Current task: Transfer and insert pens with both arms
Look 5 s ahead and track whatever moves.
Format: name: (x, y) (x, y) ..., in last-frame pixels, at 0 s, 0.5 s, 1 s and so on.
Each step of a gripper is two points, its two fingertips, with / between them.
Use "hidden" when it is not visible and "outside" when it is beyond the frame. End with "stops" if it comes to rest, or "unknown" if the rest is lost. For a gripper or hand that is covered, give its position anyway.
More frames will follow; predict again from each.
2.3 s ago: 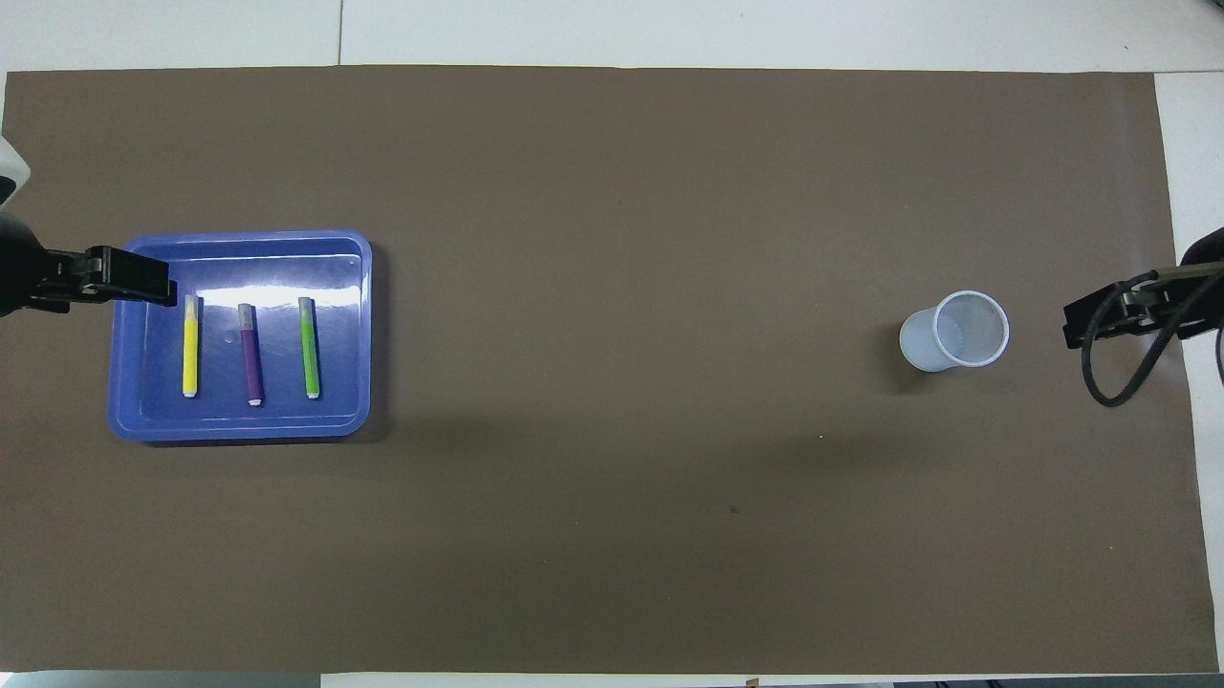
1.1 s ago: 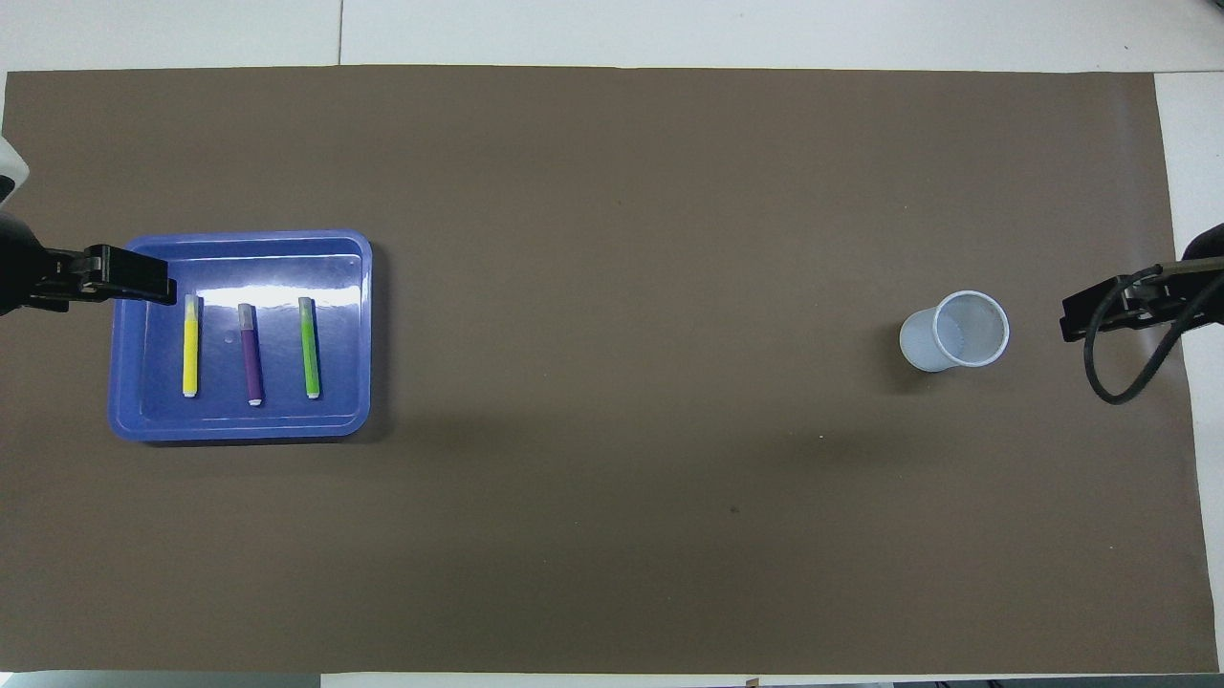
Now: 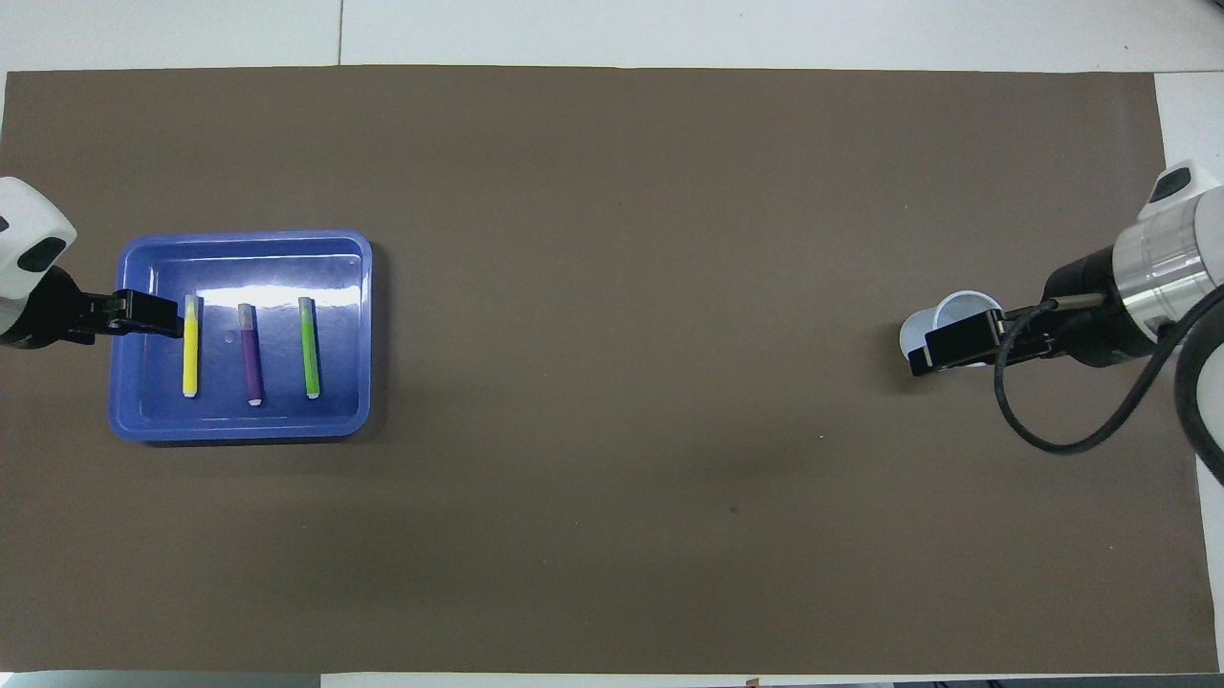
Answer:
yellow pen: (191, 346) (191, 346) (191, 346) (191, 346) (194, 346) (195, 343) (223, 328) (338, 320) (488, 358) (545, 374) (549, 375)
robot's left gripper: (180, 323)/(100, 330) (191, 318)/(123, 327) (207, 335)/(145, 341) (218, 337)/(167, 341) (204, 336)/(184, 338) (199, 336)/(187, 337) (223, 306)/(210, 311) (373, 312)/(365, 326) (531, 354)/(529, 369) (536, 361)/(535, 376) (539, 363)/(537, 378)
robot's right gripper: (964, 361)/(893, 366) (823, 386)/(769, 369) (722, 390)/(672, 356) (729, 380)/(682, 346) (693, 395)/(641, 368) (694, 392)/(641, 365) (694, 392)/(641, 365) (673, 394)/(620, 364) (618, 393)/(564, 355) (602, 384)/(560, 354) (583, 387)/(547, 365)

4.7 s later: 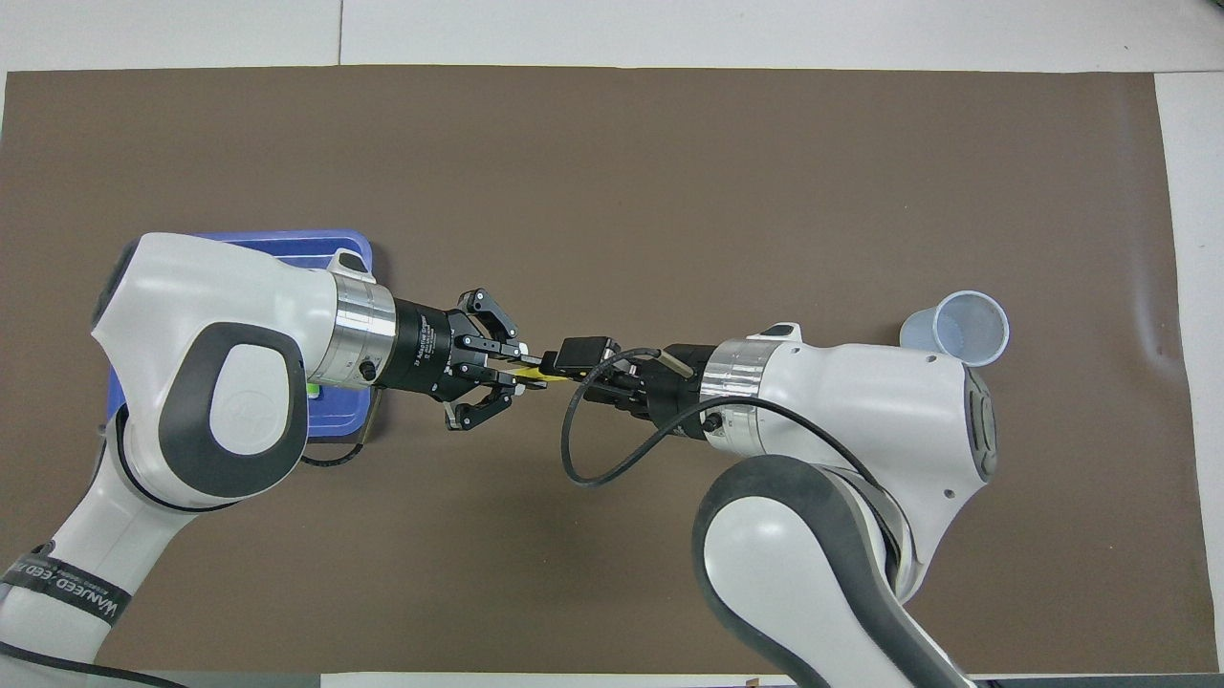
yellow pen: (549, 376) (549, 374) (545, 369) (545, 369) (648, 373) (783, 359) (989, 341) (988, 348) (985, 346) (978, 347) (976, 356)
robot's left gripper: (538, 363)/(537, 378) (539, 363)/(538, 378) (536, 360)/(535, 375) (537, 348)/(535, 388) (522, 311)/(516, 397) (469, 313)/(437, 386) (356, 318)/(298, 358) (278, 319)/(209, 328) (268, 318)/(209, 319) (260, 321)/(230, 321) (250, 321)/(238, 321)
robot's right gripper: (589, 387)/(548, 362) (580, 385)/(549, 366) (571, 375)/(561, 369) (571, 375)/(560, 368) (649, 375)/(636, 372) (914, 334)/(899, 339) (1014, 317)/(999, 324) (1013, 332)/(1000, 338) (1009, 323)/(995, 330) (989, 341)/(977, 347) (993, 354)/(981, 359)

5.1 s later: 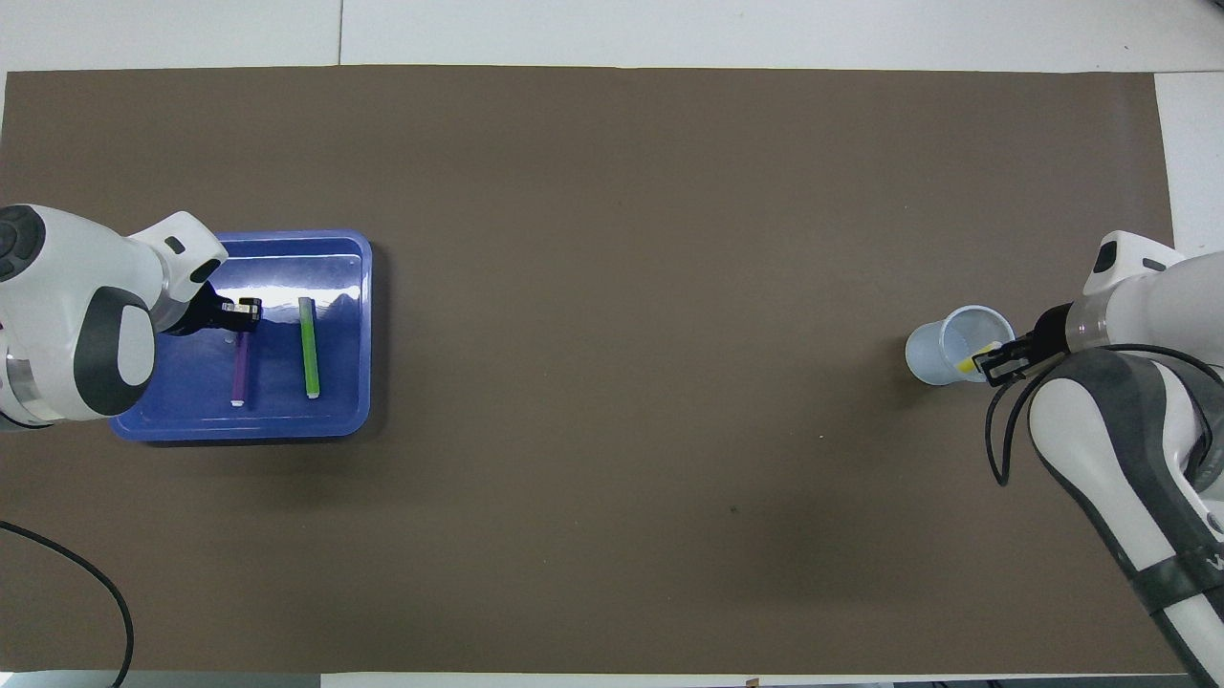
purple pen: (241, 355) (256, 344) (420, 318) (572, 334) (603, 362) (617, 365) (620, 359) (622, 357) (639, 363) (843, 343) (974, 302)
robot's left gripper: (249, 321)/(237, 321) (274, 303)/(263, 309) (420, 296)/(414, 310) (567, 341)/(565, 355) (586, 362)/(587, 376) (589, 360)/(590, 375) (588, 358)/(589, 372) (588, 359)/(589, 373) (584, 334)/(587, 378) (574, 327)/(557, 408) (478, 334)/(421, 382)
robot's right gripper: (993, 353)/(980, 360) (1010, 309)/(947, 346) (898, 325)/(835, 342) (781, 358)/(722, 328) (724, 359)/(663, 331) (674, 362)/(632, 345) (668, 351)/(641, 340) (659, 347)/(647, 342) (679, 351)/(667, 346) (918, 302)/(904, 308) (994, 273)/(984, 284)

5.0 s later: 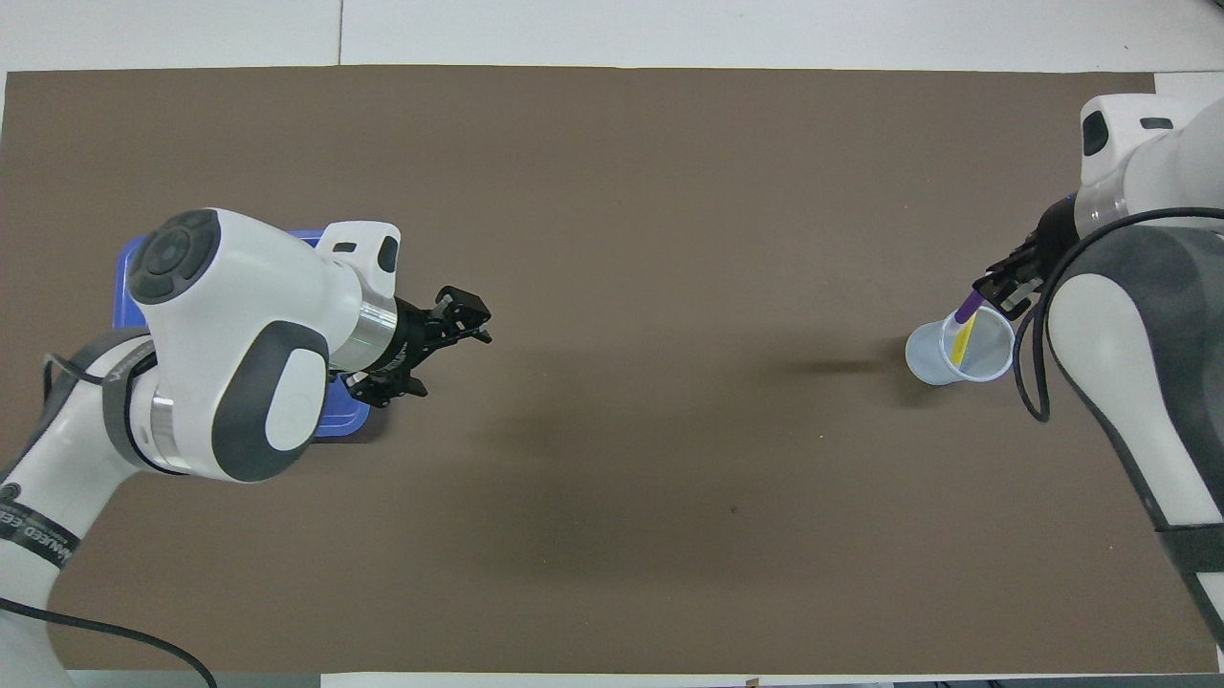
purple pen: (973, 302) (982, 309) (967, 330) (964, 332) hidden hidden hidden hidden hidden hidden hidden
green pen: hidden (310, 348) (310, 348) (310, 348) (302, 349) (323, 341) (442, 325) (569, 354) (585, 347) stops
robot's left gripper: (480, 334)/(423, 383) (342, 320)/(274, 339) (321, 307)/(258, 316) (317, 311)/(284, 315) (305, 313)/(294, 314) (320, 306)/(309, 312) (435, 302)/(428, 316) (564, 345)/(562, 359) stops
robot's right gripper: (994, 273)/(984, 284) (997, 291)/(988, 303) (1000, 296)/(978, 324) (958, 279)/(906, 337) (793, 348)/(723, 349) (733, 378)/(666, 356) (696, 380)/(633, 338) (637, 387)/(575, 346) (644, 368)/(602, 345) (643, 359)/(607, 338) (640, 355)/(609, 338)

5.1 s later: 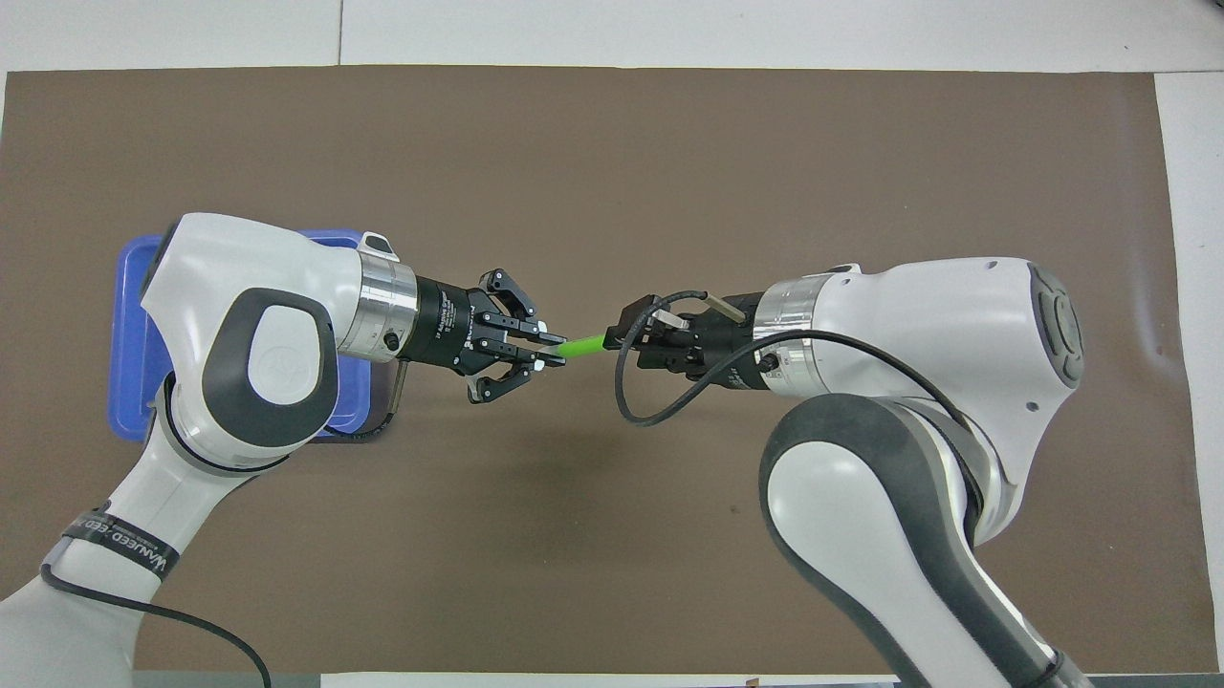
green pen: (585, 346) (589, 348) (593, 346) (727, 357) (894, 328) (980, 320) (971, 336) (949, 342) hidden (949, 342) (949, 342)
robot's left gripper: (557, 341)/(556, 356) (558, 342)/(558, 357) (557, 326)/(555, 362) (547, 301)/(535, 383) (520, 302)/(497, 379) (506, 284)/(484, 362) (426, 276)/(390, 346) (284, 304)/(197, 333) (170, 350)/(61, 346) (185, 319)/(83, 322) (190, 312)/(88, 317)
robot's right gripper: (640, 353)/(609, 336) (626, 344)/(614, 337) (627, 344)/(616, 338) (726, 350)/(712, 349) (963, 285)/(951, 294) (1013, 302)/(1003, 313) (1009, 327)/(999, 340) (1033, 282)/(978, 343) (946, 305)/(876, 349) (1123, 312)/(1034, 349) (1160, 319)/(1067, 349)

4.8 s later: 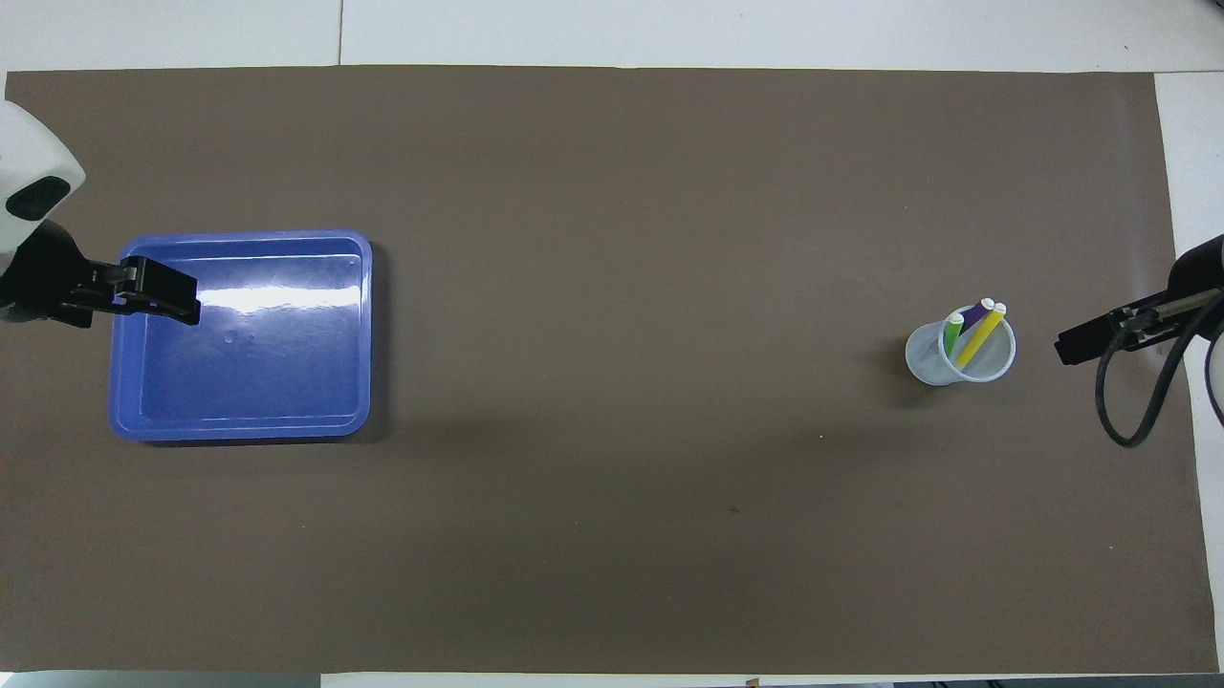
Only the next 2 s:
robot's right gripper: (1158, 320)/(1066, 350) (1172, 334)/(1075, 362) (1184, 330)/(1082, 355) (1161, 348)/(1057, 368) (1136, 348)/(1036, 367)

